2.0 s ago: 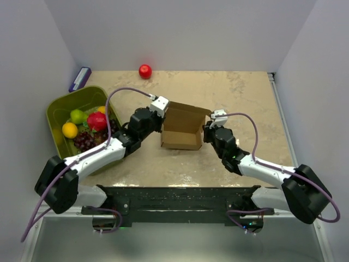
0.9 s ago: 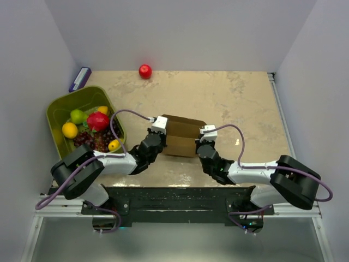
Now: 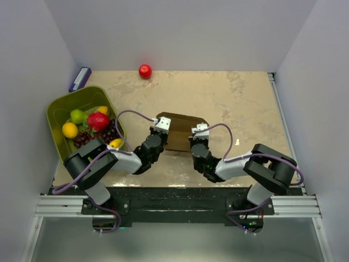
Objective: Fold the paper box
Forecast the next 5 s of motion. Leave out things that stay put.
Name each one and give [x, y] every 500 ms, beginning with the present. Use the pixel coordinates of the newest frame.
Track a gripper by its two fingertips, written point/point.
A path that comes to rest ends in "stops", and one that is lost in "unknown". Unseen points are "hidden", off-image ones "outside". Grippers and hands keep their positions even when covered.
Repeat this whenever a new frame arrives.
brown cardboard box: [181, 133] [181, 138] [181, 143] [181, 148] [179, 151] [178, 152] stops
robot's left gripper: [165, 125]/[165, 125] [164, 129]/[164, 129] [164, 135]/[164, 135] [164, 139]/[164, 139] [160, 146]/[163, 148] [156, 145]/[169, 150] [156, 152]/[173, 161] [162, 143]/[177, 152] [165, 131]/[176, 135] [166, 146]/[175, 150] [167, 147]/[175, 150]
robot's right gripper: [197, 131]/[197, 131] [189, 136]/[198, 135] [189, 139]/[203, 136] [179, 124]/[195, 122] [173, 128]/[189, 126] [175, 138]/[189, 137] [176, 136]/[191, 135] [179, 133]/[194, 132] [181, 136]/[192, 135] [181, 147]/[191, 145] [180, 150]/[189, 148]

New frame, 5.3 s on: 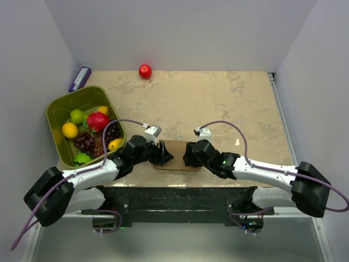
brown cardboard box: [177, 156] [177, 156] [177, 155] [177, 155] [178, 155] [179, 155] [181, 153] [186, 143] [194, 128] [198, 124] [199, 123]
robot's left gripper: [165, 153]/[173, 156] [165, 152]/[173, 156] [165, 152]/[174, 155] [164, 139]/[177, 145] [158, 140]/[171, 146] [156, 139]/[169, 150] [159, 144]/[169, 159] [157, 137]/[168, 154] [164, 132]/[176, 148] [163, 103]/[178, 110] [168, 112]/[182, 116]
robot's right gripper: [183, 158]/[192, 156] [183, 157]/[193, 156] [183, 155]/[194, 154] [189, 142]/[203, 142] [188, 151]/[197, 152] [195, 147]/[196, 148] [197, 145]/[198, 145] [202, 147]/[202, 147] [203, 146]/[206, 147] [203, 140]/[213, 143] [211, 123]/[226, 126]

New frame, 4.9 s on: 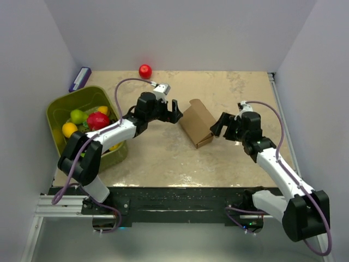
brown cardboard box: [198, 123] [199, 124] [199, 131] [200, 135] [197, 135] [192, 136] [190, 136] [188, 135] [188, 137] [186, 140] [183, 144]
robot's left gripper: [168, 110]/[182, 114] [169, 119]/[182, 122] [175, 121]/[187, 124] [177, 112]/[189, 117] [168, 113]/[182, 118] [157, 119]/[171, 124] [147, 124]/[163, 129] [161, 127]/[176, 135] [155, 126]/[171, 133] [151, 131]/[167, 139] [158, 134]/[170, 149]
robot's right gripper: [211, 128]/[226, 131] [203, 123]/[214, 124] [205, 133]/[213, 135] [207, 129]/[221, 133] [202, 144]/[215, 147] [181, 153]/[192, 154] [178, 153]/[191, 152] [201, 127]/[216, 130] [192, 121]/[202, 121] [192, 126]/[196, 126] [195, 129]/[196, 130]

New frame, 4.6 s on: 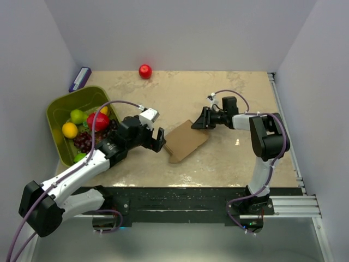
brown cardboard box: [185, 141] [182, 144] [182, 144] [181, 145] [180, 145] [181, 147] [182, 150] [182, 151] [183, 153] [183, 155] [184, 158]
robot's left gripper: [150, 132]/[165, 141] [159, 134]/[171, 151] [157, 134]/[169, 150] [157, 136]/[170, 151] [157, 135]/[169, 151] [160, 139]/[169, 158] [151, 144]/[158, 165] [157, 148]/[159, 168] [164, 147]/[164, 166] [167, 152]/[167, 164] [170, 155]/[172, 168]
robot's right gripper: [192, 127]/[195, 127] [196, 131]/[198, 132] [189, 134]/[199, 133] [185, 136]/[189, 135] [187, 135]/[188, 135] [194, 140]/[195, 140] [197, 142]/[198, 142] [195, 142]/[197, 143] [195, 144]/[196, 144] [195, 144]/[196, 145] [189, 139]/[195, 142]

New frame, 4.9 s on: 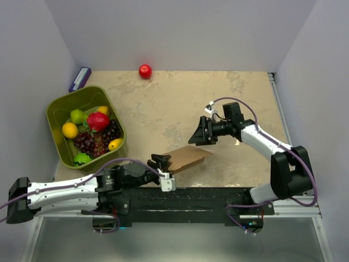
brown cardboard box: [184, 159] [181, 144] [183, 142] [183, 144] [183, 144] [183, 144] [182, 144] [183, 145] [188, 147] [195, 149] [195, 147]
robot's left gripper: [170, 156]/[172, 168] [163, 144]/[169, 155] [165, 141]/[168, 151] [166, 143]/[169, 153] [166, 143]/[169, 153] [166, 143]/[169, 153] [166, 144]/[169, 154] [166, 145]/[169, 154] [171, 144]/[174, 153] [179, 147]/[181, 156] [175, 142]/[180, 156]
robot's right gripper: [189, 142]/[196, 144] [196, 116]/[207, 117] [205, 117]/[216, 113] [208, 127]/[219, 121] [208, 133]/[214, 130] [209, 135]/[209, 135] [206, 135]/[206, 135] [206, 141]/[207, 141] [210, 139]/[210, 139] [216, 143]/[216, 143] [216, 144]/[217, 144]

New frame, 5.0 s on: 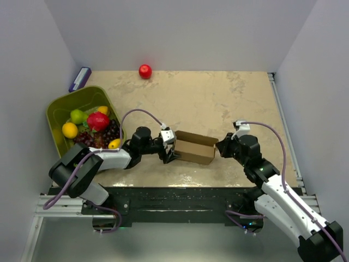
brown cardboard box: [195, 147] [195, 135] [193, 134] [191, 134] [190, 134] [191, 135] [190, 136] [191, 135] [197, 134] stops
robot's left gripper: [176, 143]/[181, 156] [167, 136]/[176, 151] [168, 132]/[178, 145] [167, 126]/[179, 137] [162, 128]/[175, 137] [163, 132]/[175, 140] [167, 133]/[179, 140] [169, 132]/[180, 139] [170, 133]/[181, 140] [170, 109]/[184, 117] [177, 98]/[192, 106]
robot's right gripper: [217, 144]/[217, 144] [215, 145]/[215, 145] [210, 145]/[212, 144] [200, 136]/[217, 134] [200, 130]/[216, 128] [196, 122]/[209, 119] [197, 124]/[203, 122] [193, 125]/[195, 124] [186, 127]/[191, 124] [203, 125]/[216, 129] [212, 138]/[221, 148]

